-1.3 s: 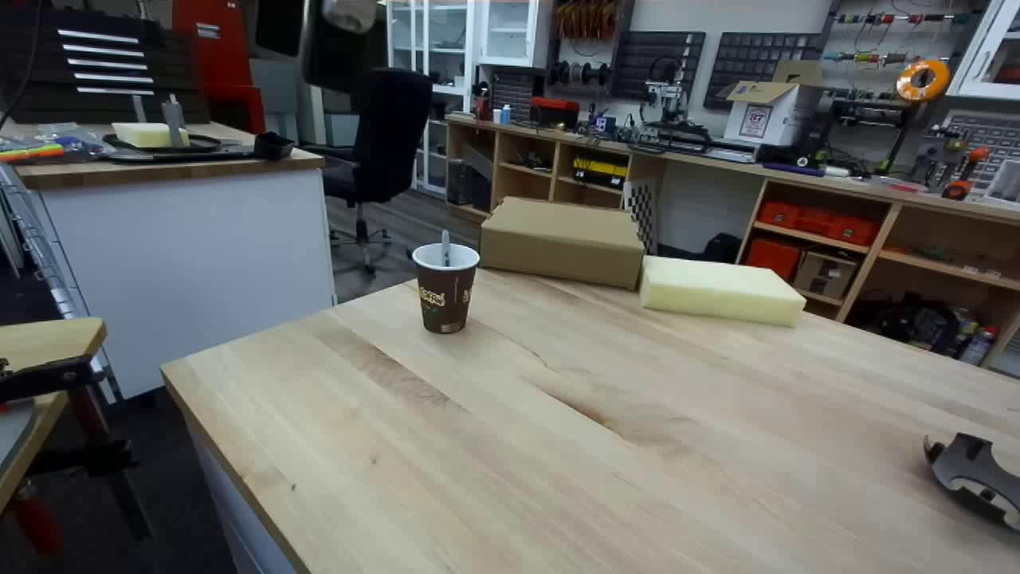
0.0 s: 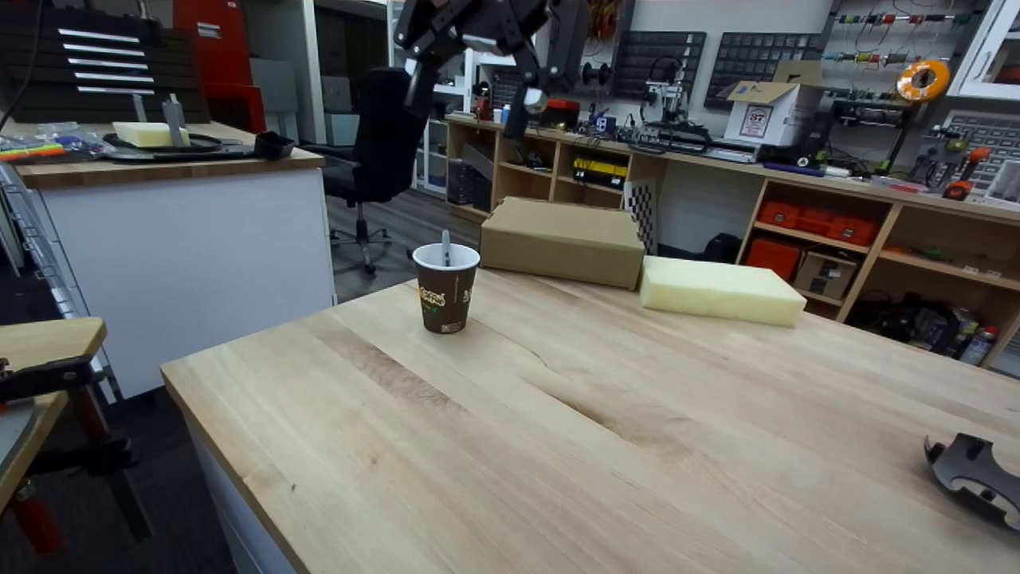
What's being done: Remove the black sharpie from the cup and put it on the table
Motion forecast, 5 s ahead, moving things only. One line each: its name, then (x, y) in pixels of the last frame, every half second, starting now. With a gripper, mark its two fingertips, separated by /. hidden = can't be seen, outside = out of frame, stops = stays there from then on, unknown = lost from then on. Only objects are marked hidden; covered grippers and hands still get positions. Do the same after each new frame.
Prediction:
black robot gripper: (413, 112)/(513, 136) (457, 122)/(547, 149) (472, 146)/(556, 170) (464, 178)/(543, 199) (440, 192)/(508, 210) (419, 199)/(484, 214) (416, 202)/(480, 219) (423, 211)/(488, 226) (433, 225)/(493, 235) (446, 236)/(482, 241) (453, 237)/(468, 240)

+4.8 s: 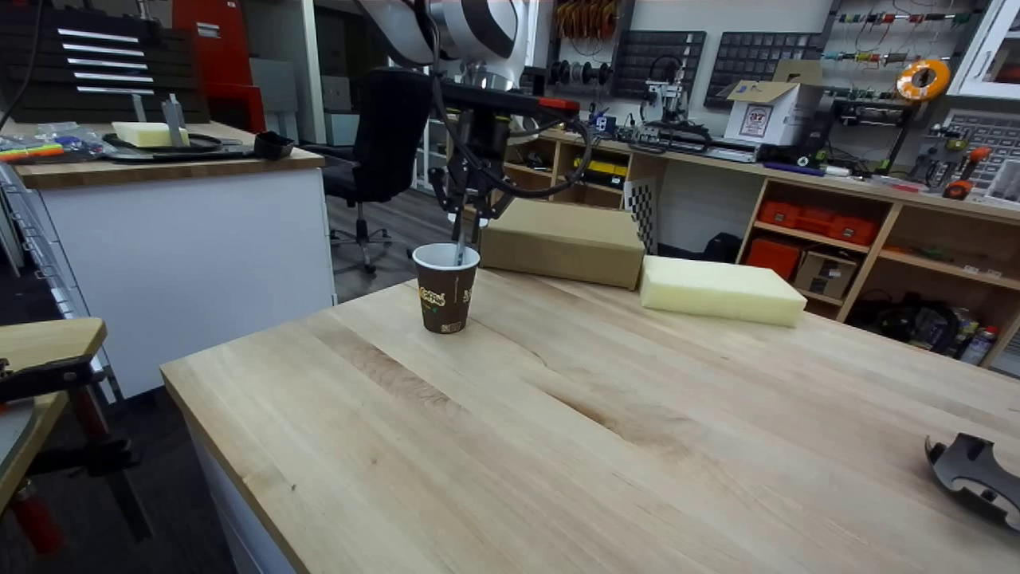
black sharpie marker: (456, 271) (449, 262) (441, 252) (432, 240) (438, 197) (452, 172) (462, 181) (453, 237) (451, 347) (454, 374) (456, 384)
black robot gripper: (456, 239)/(472, 242) (448, 234)/(462, 237) (440, 229)/(453, 232) (431, 219)/(444, 223) (437, 175)/(452, 180) (452, 142)/(468, 147) (464, 139)/(480, 143) (458, 187)/(474, 191) (443, 216)/(471, 220) (427, 209)/(478, 215) (414, 199)/(484, 207)

